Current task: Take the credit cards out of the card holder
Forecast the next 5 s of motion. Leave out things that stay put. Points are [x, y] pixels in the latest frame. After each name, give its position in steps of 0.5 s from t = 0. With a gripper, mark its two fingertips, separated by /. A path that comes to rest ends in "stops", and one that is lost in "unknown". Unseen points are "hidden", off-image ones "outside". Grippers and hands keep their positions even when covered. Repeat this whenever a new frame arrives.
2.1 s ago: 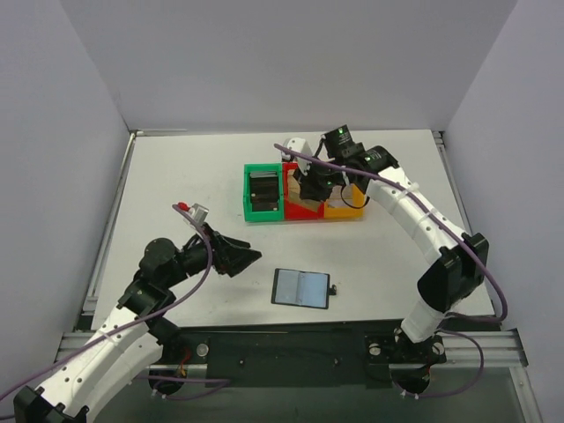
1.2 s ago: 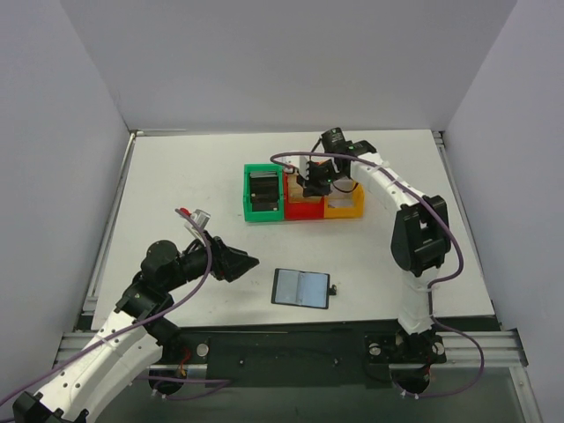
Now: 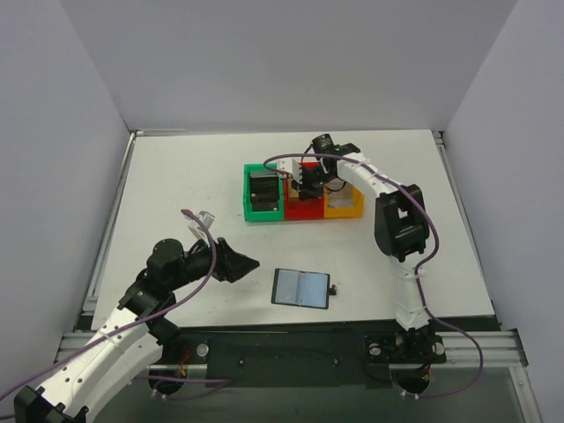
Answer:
robot's left gripper: [246, 257]/[258, 261] [246, 257]/[258, 262] [247, 258]/[259, 262] [247, 259]/[259, 263] [247, 259]/[259, 263] [248, 259]/[260, 264] [248, 259]/[260, 264] [247, 258]/[259, 263] [248, 261]/[264, 264] [230, 272]/[251, 265] [245, 284]/[256, 280]
robot's right gripper: [300, 201]/[299, 198] [298, 196]/[298, 194] [298, 192]/[298, 190] [298, 189]/[298, 186] [299, 188]/[299, 184] [301, 192]/[302, 186] [302, 181]/[303, 174] [305, 166]/[309, 158] [271, 225]/[291, 194] [285, 270]/[315, 256] [284, 284]/[303, 276]

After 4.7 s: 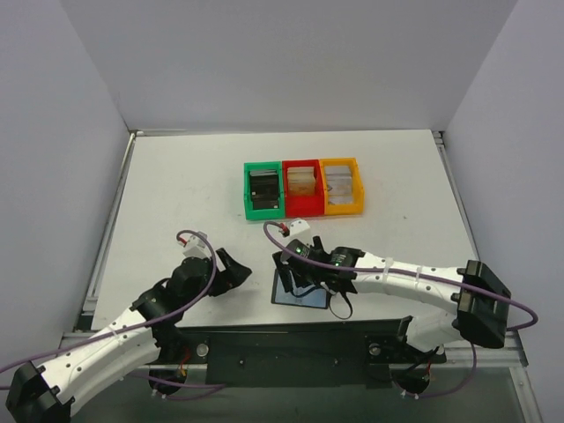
robot's left gripper: [231, 277]/[250, 270] [252, 288]/[260, 285] [255, 283]/[260, 280] [254, 284]/[260, 281] [254, 284]/[260, 281] [254, 284]/[260, 281] [254, 284]/[259, 281] [253, 285]/[259, 283] [254, 285]/[259, 283] [276, 291]/[282, 289] [289, 287]/[295, 287]
robot's right gripper: [286, 278]/[310, 267] [281, 286]/[299, 279] [281, 294]/[294, 288] [280, 295]/[292, 290] [289, 293]/[292, 292] [276, 298]/[295, 288] [283, 300]/[297, 293] [293, 297]/[298, 295] [296, 292]/[313, 286] [318, 273]/[336, 274] [323, 277]/[341, 279]

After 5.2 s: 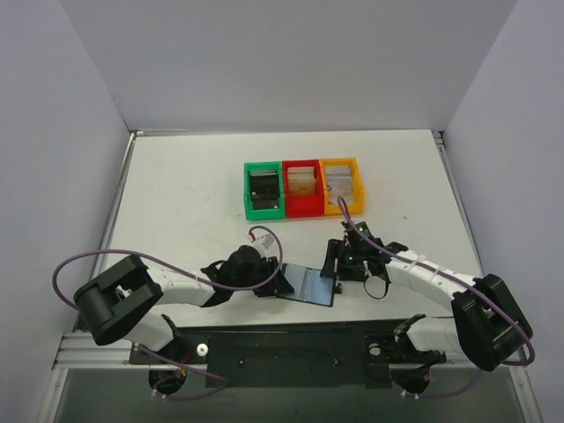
black card holder with clear sleeves: [307, 286] [303, 285] [300, 285] [300, 285] [300, 285] [301, 285] [314, 284] [323, 288] [321, 300] [316, 308] [315, 306]
robot's left gripper: [287, 290]/[294, 290] [289, 289]/[295, 288] [285, 288]/[290, 287] [279, 283]/[284, 282] [273, 281]/[279, 281] [268, 276]/[274, 275] [259, 259]/[274, 259] [278, 256]/[285, 265] [285, 253]/[288, 265] [300, 264]/[300, 276] [311, 275]/[303, 293]
robot's right gripper: [322, 275]/[340, 277] [314, 270]/[328, 272] [324, 279]/[343, 281] [329, 291]/[348, 291] [333, 286]/[341, 285] [337, 286]/[340, 286] [336, 273]/[339, 272] [333, 277]/[336, 275] [336, 288]/[337, 285] [331, 307]/[332, 303] [331, 311]/[331, 307]

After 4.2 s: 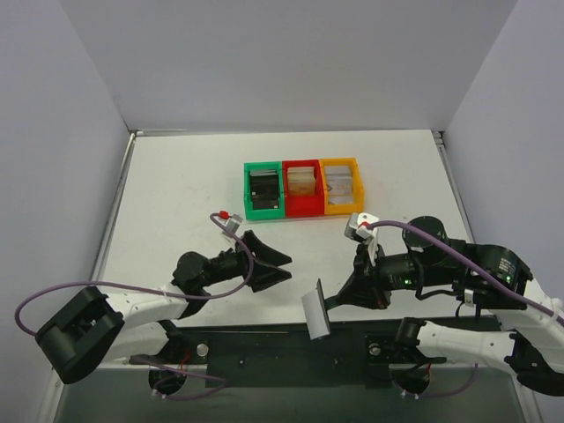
black card holder with clear sleeves: [317, 309] [316, 307] [314, 305] [313, 302] [311, 300] [310, 297] [308, 295] [307, 293] [305, 290] [304, 288] [302, 285]
robot's left gripper: [291, 258]/[291, 272] [313, 275]/[309, 289] [313, 282]/[302, 305] [324, 293]/[312, 315] [318, 316]/[318, 316] [301, 304]/[301, 304] [299, 291]/[299, 291] [295, 287]/[295, 287] [298, 285]/[298, 285] [297, 279]/[297, 279] [254, 237]/[264, 256]
robot's right gripper: [335, 299]/[336, 295] [330, 309]/[330, 305] [330, 313]/[329, 309] [328, 317]/[328, 313] [328, 317]/[328, 313] [324, 307]/[334, 277] [324, 280]/[349, 249] [314, 287]/[335, 260] [308, 283]/[314, 275] [305, 289]/[307, 287] [309, 273]/[310, 271]

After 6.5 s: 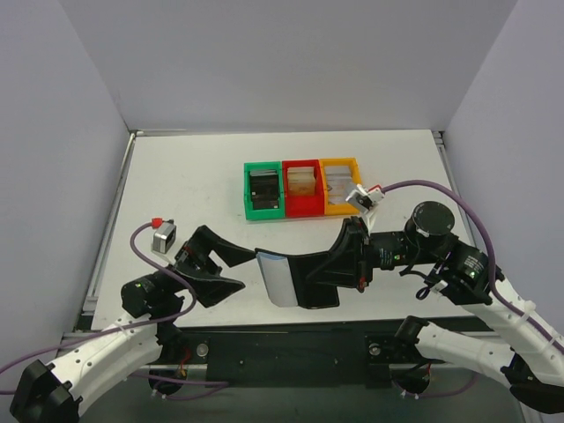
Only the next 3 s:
black card holder with clear sleeves: [298, 278] [296, 278] [294, 278] [289, 266] [284, 252] [283, 245] [282, 238]
robot's left gripper: [255, 253]/[244, 280] [269, 250]/[260, 270] [267, 257]/[261, 270] [256, 269]/[256, 269] [250, 259]/[250, 259] [258, 247]/[258, 247] [258, 242]/[258, 242]
robot's right gripper: [307, 278]/[306, 275] [306, 278]/[305, 275] [305, 277]/[304, 274] [304, 275]/[304, 272] [301, 266]/[309, 251] [310, 251]/[330, 232] [291, 247]/[318, 225]

